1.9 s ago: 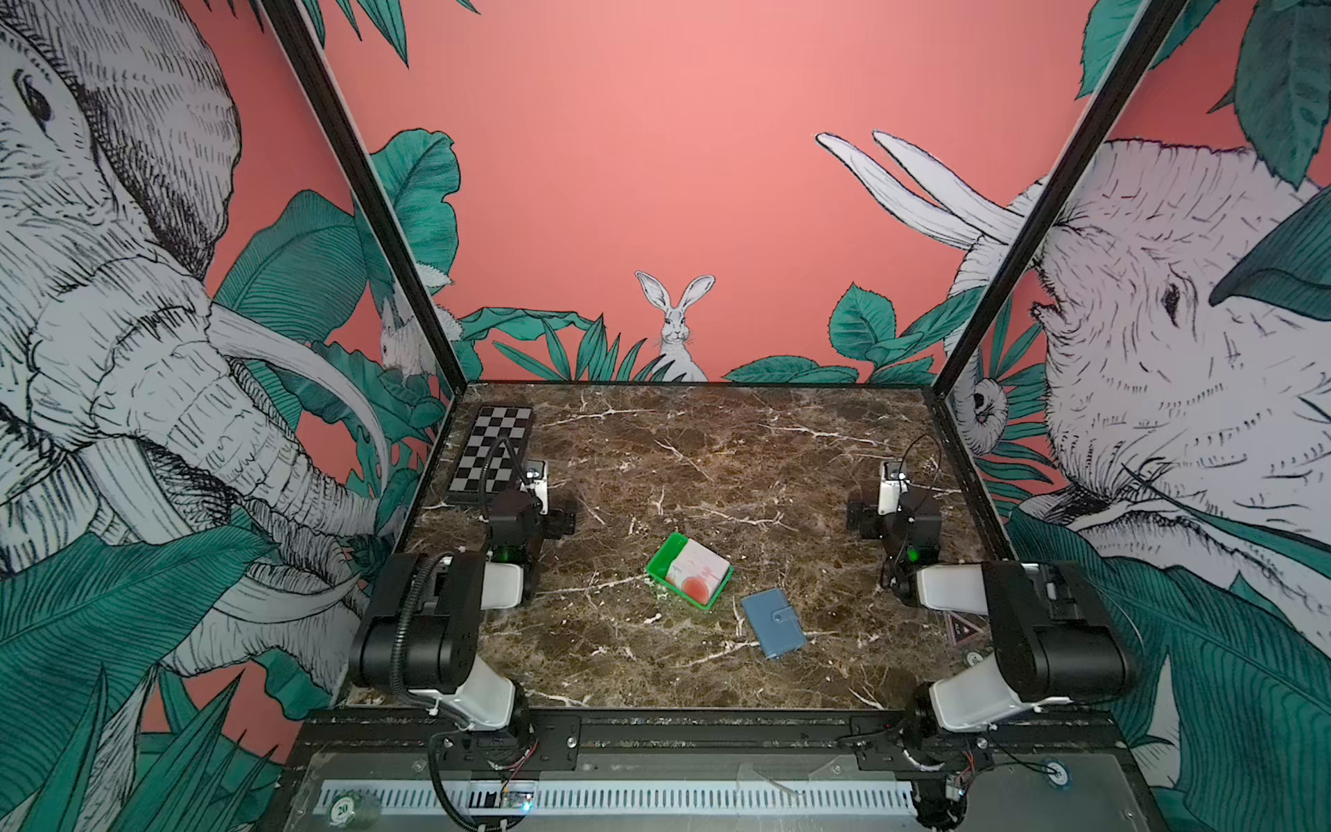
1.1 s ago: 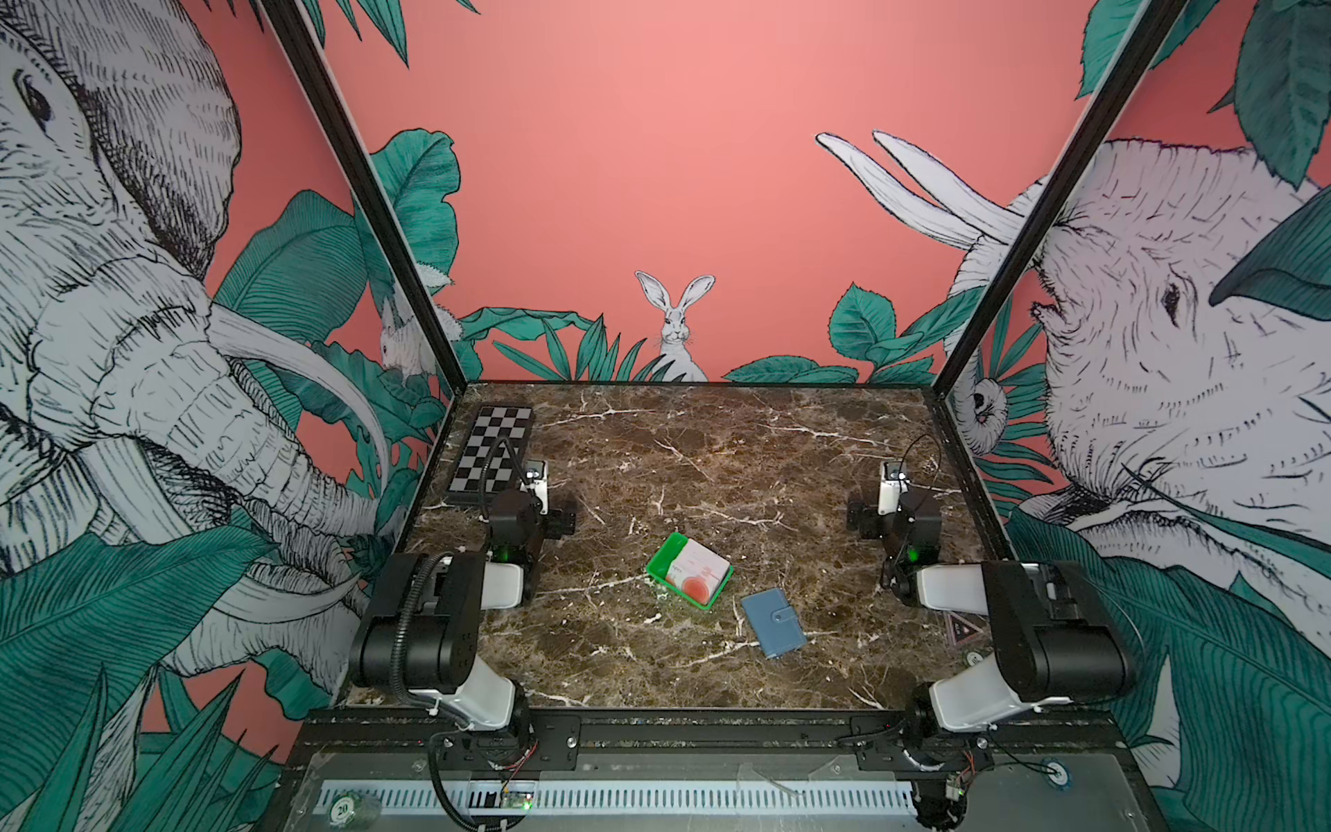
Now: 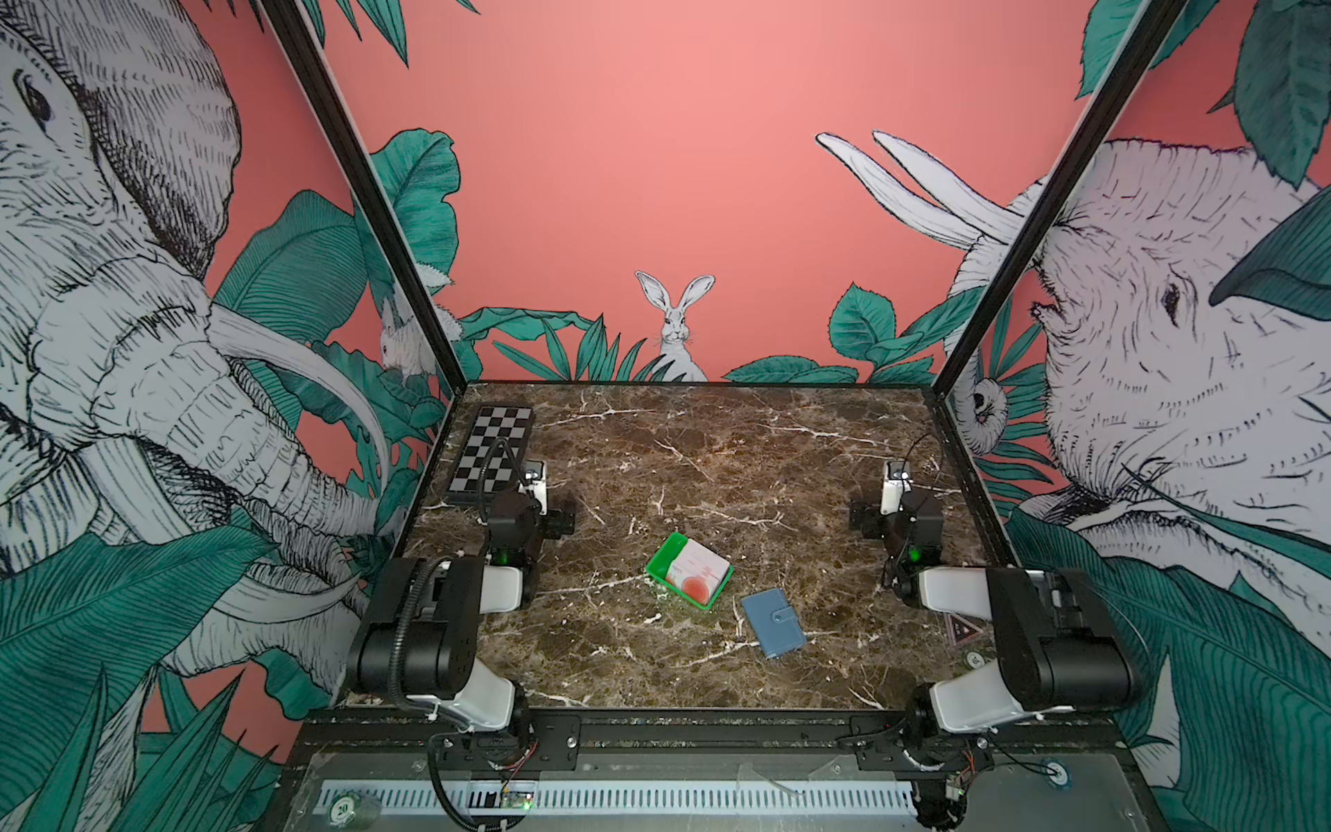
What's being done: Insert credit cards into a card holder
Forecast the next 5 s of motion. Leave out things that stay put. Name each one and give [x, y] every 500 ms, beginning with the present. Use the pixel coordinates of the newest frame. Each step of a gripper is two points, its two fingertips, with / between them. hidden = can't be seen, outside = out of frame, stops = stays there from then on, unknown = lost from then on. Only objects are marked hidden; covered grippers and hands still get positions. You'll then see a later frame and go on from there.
green tray with cards: [688, 570] [688, 570] [688, 570] [688, 570] [690, 570] [692, 568] [694, 565] [695, 561] [698, 554] [706, 534] [715, 515]
robot's left gripper: [518, 489]/[566, 493] [519, 471]/[570, 471] [582, 528]/[625, 528] [621, 567]/[654, 563] [638, 571]/[665, 564] [639, 576]/[666, 569] [641, 583]/[666, 576] [649, 584]/[672, 578] [662, 568]/[683, 561] [675, 546]/[696, 539] [690, 512]/[711, 507]
robot's right gripper: [860, 489]/[909, 491] [872, 475]/[922, 486] [809, 537]/[851, 535] [744, 605]/[776, 590] [702, 606]/[733, 596] [685, 610]/[733, 596] [687, 617]/[725, 604] [683, 604]/[715, 595] [692, 585]/[723, 579] [705, 561]/[734, 556] [712, 529]/[740, 525]

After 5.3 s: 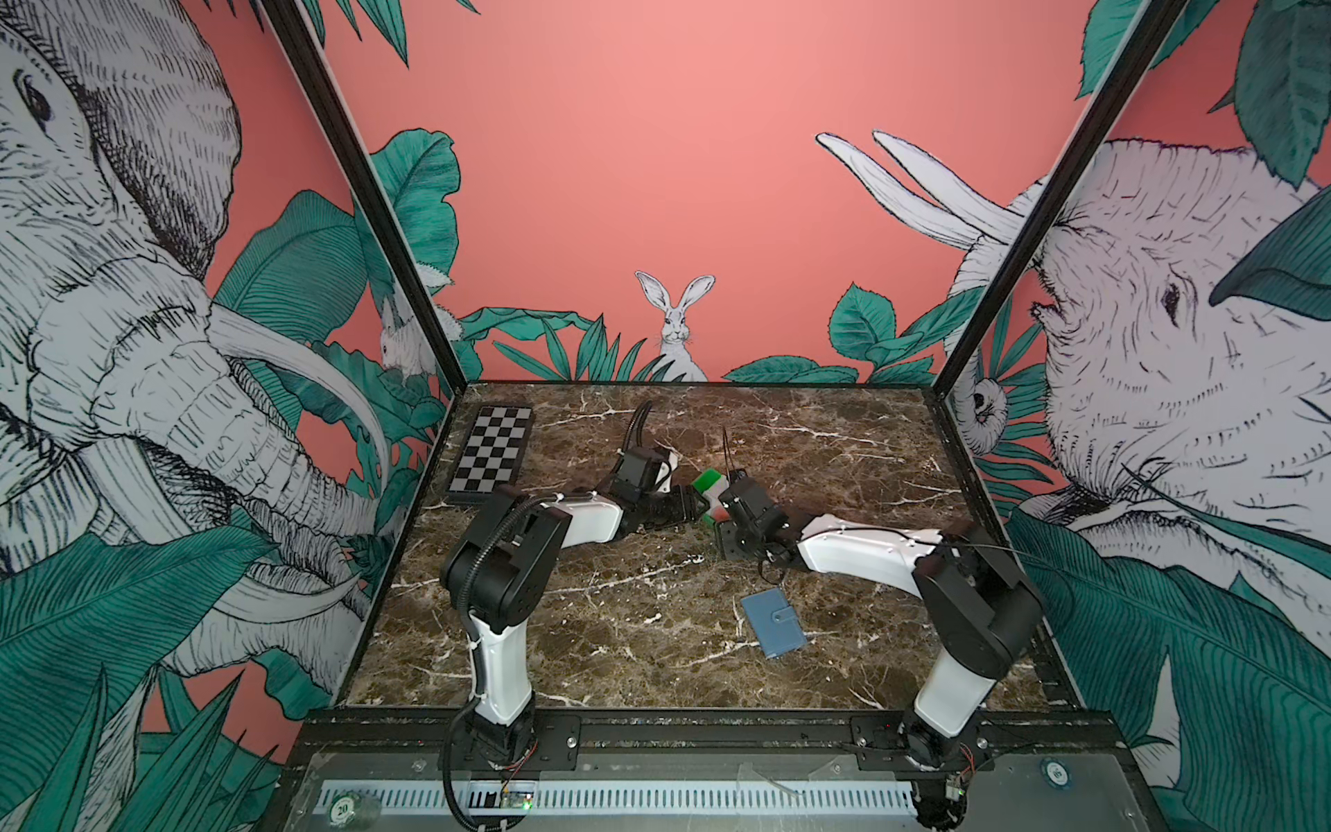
blue card holder: [774, 622] [774, 622] [773, 622] [767, 619] [747, 609] stops
robot's left gripper: [687, 512]/[709, 506] [677, 552]/[700, 547] [703, 601]/[725, 599] [717, 612]/[739, 609] [732, 607]/[749, 603] stops
robot's right gripper: [716, 530]/[745, 526] [759, 563]/[791, 559] [788, 619]/[809, 617] [779, 627]/[789, 627] [753, 619]/[757, 618] [752, 616]/[756, 616] [753, 615]/[757, 615] [753, 615]/[758, 615] [749, 595]/[760, 594] stops

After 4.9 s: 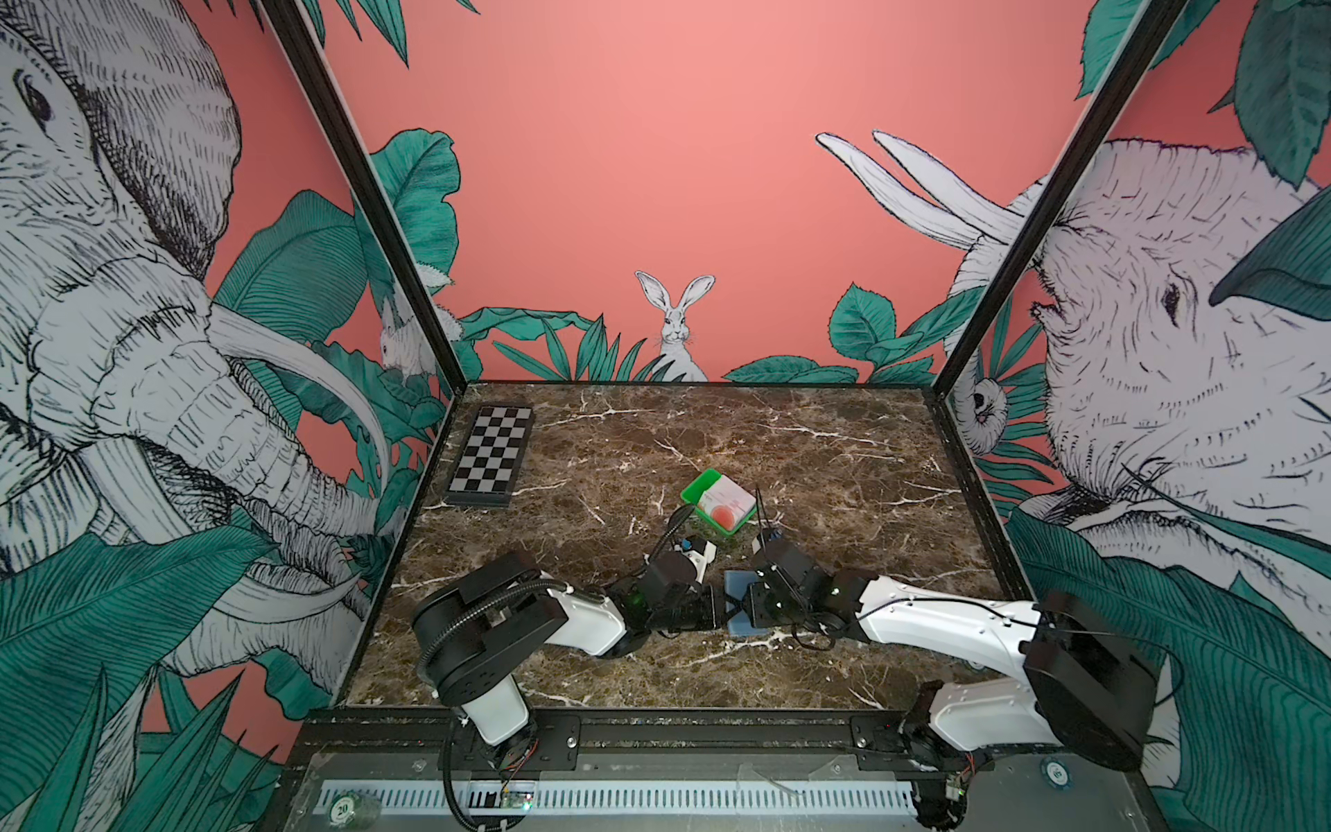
robot's left gripper: [739, 608]/[741, 608] [741, 606]/[743, 606] [740, 607]/[742, 607] [741, 604]/[742, 604] [734, 606]/[736, 606] [706, 601]/[725, 599] stops

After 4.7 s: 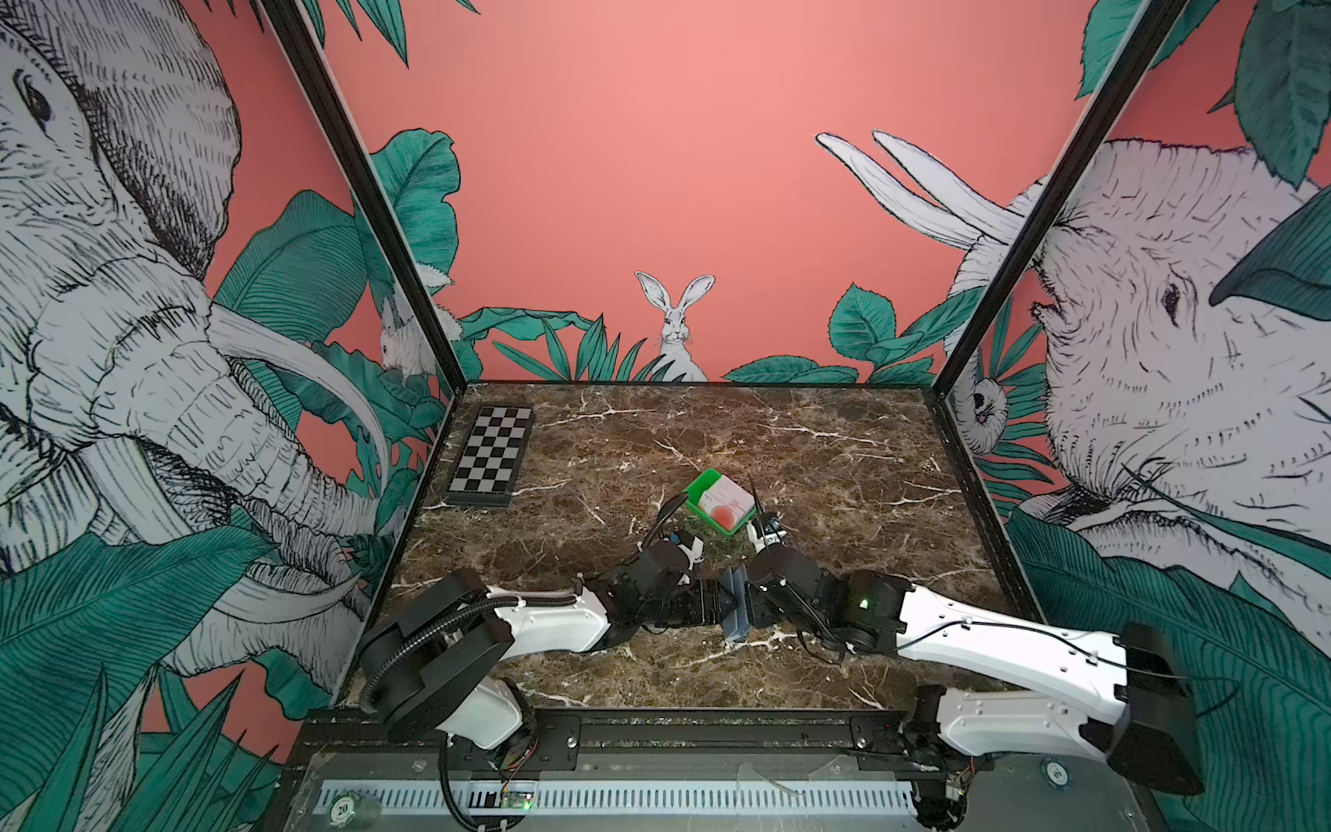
blue card holder: [738, 601] [734, 603] [726, 603] [719, 603] [712, 603] stops
robot's left gripper: [710, 605]/[736, 602] [708, 601]/[726, 598] [705, 601]/[718, 599] [698, 598]/[711, 595] [680, 597]/[694, 595] [666, 594]/[680, 592] [654, 604]/[667, 601] [641, 600]/[659, 598] [662, 595]/[675, 594] stops
robot's right gripper: [747, 581]/[747, 581] [747, 589]/[754, 587] [728, 598]/[731, 597] [708, 601]/[711, 600] [706, 601]/[710, 601] [706, 601]/[710, 601] [687, 586]/[690, 586] [679, 596]/[682, 596] [679, 597]/[681, 596] [693, 604]/[695, 604] [711, 602]/[712, 602]

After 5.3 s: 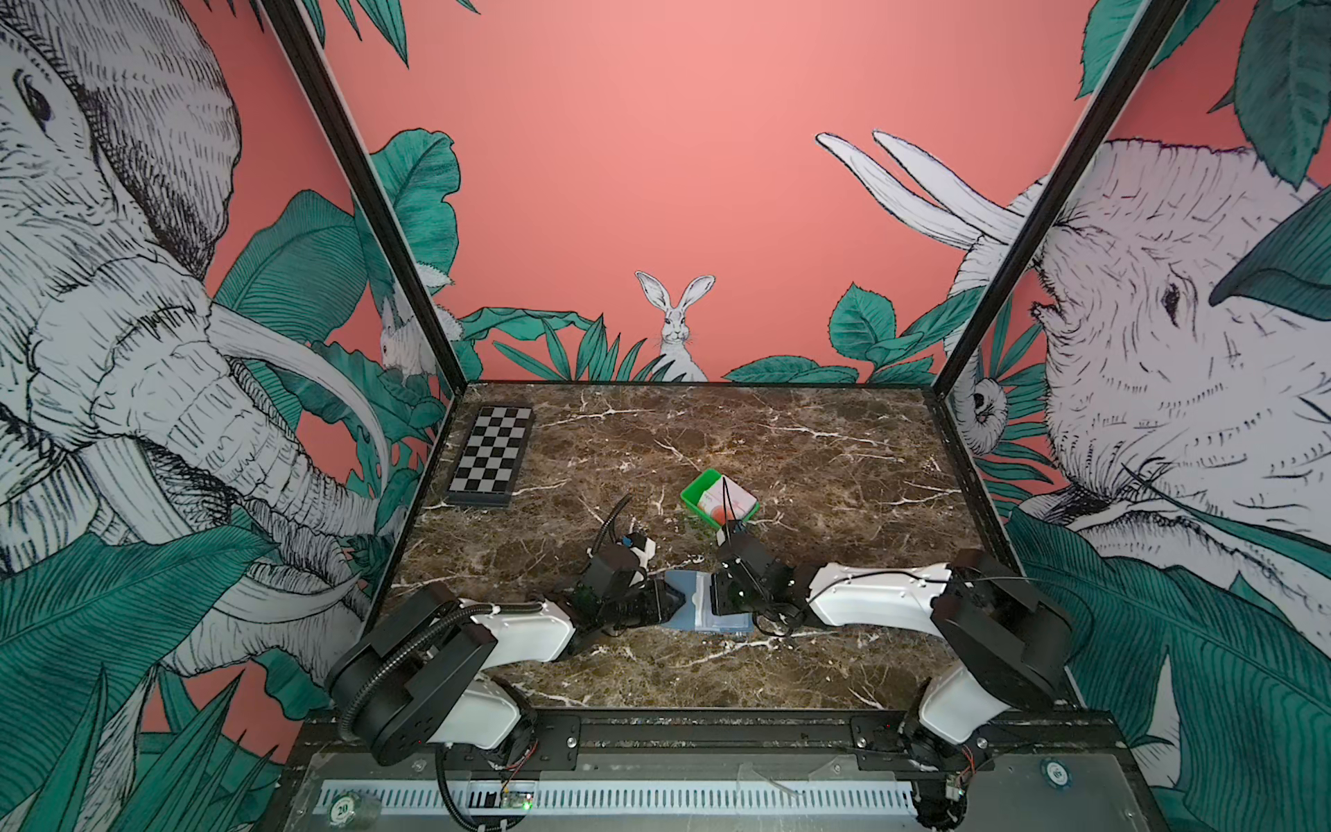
robot's right gripper: [710, 587]/[712, 587] [718, 581]/[724, 581] [729, 588]/[735, 588] [734, 595]/[738, 594] [716, 590]/[720, 589] [698, 612]/[700, 611] [701, 601]/[702, 601] [693, 591]/[694, 591] stops

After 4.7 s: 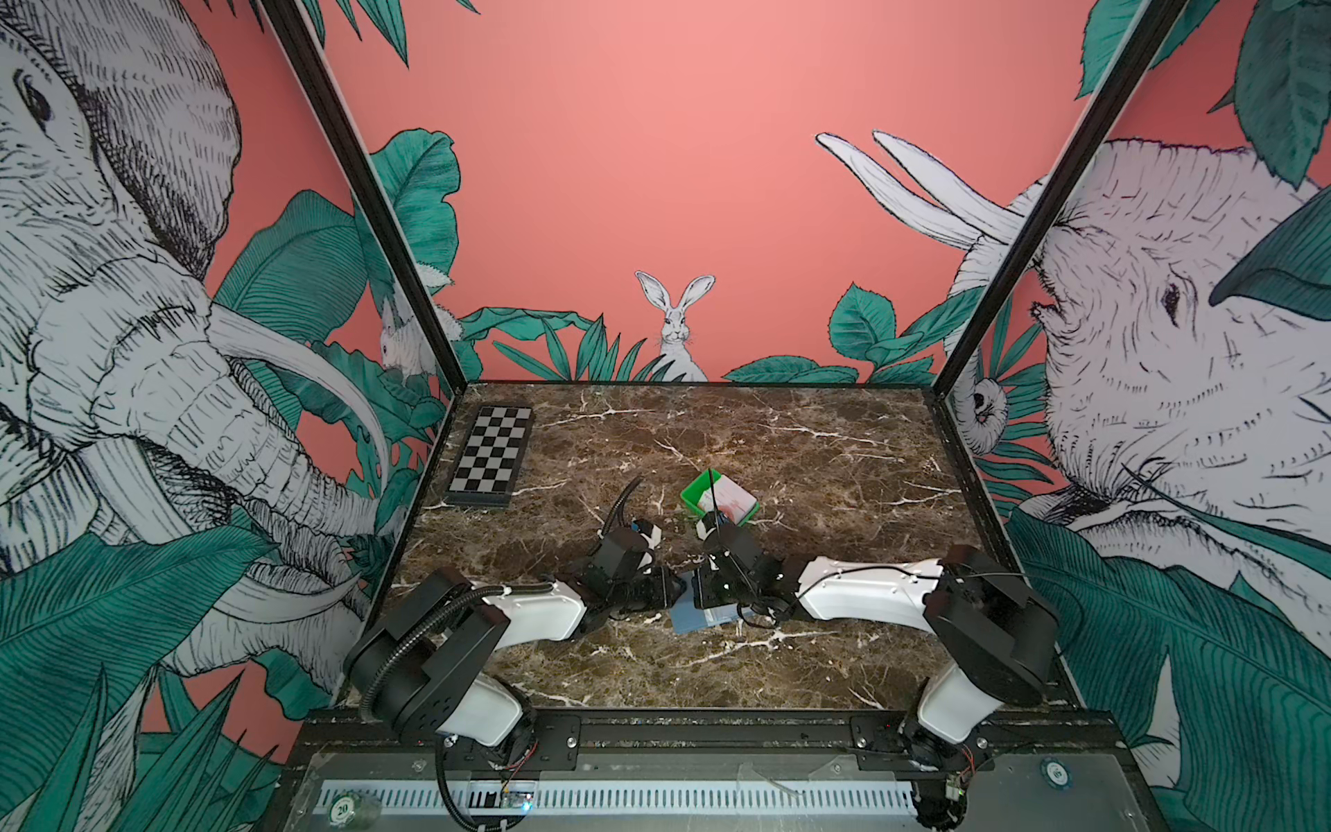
robot's left gripper: [675, 589]/[685, 587] [675, 589]/[685, 587] [675, 589]/[685, 587] [676, 586]/[687, 585] [684, 559]/[697, 559] [689, 541]/[710, 540] [678, 528]/[702, 522] [692, 513]/[710, 506] [699, 507]/[715, 500] [703, 508]/[718, 502] [692, 514]/[708, 509]
robot's right gripper: [690, 579]/[690, 579] [699, 584]/[699, 584] [699, 606]/[699, 606] [705, 604]/[706, 603] [730, 561]/[746, 559] [730, 523]/[774, 516] [725, 500]/[762, 497] [720, 489]/[751, 488] [721, 500]/[747, 501] [726, 512]/[752, 513] [727, 508]/[759, 508]

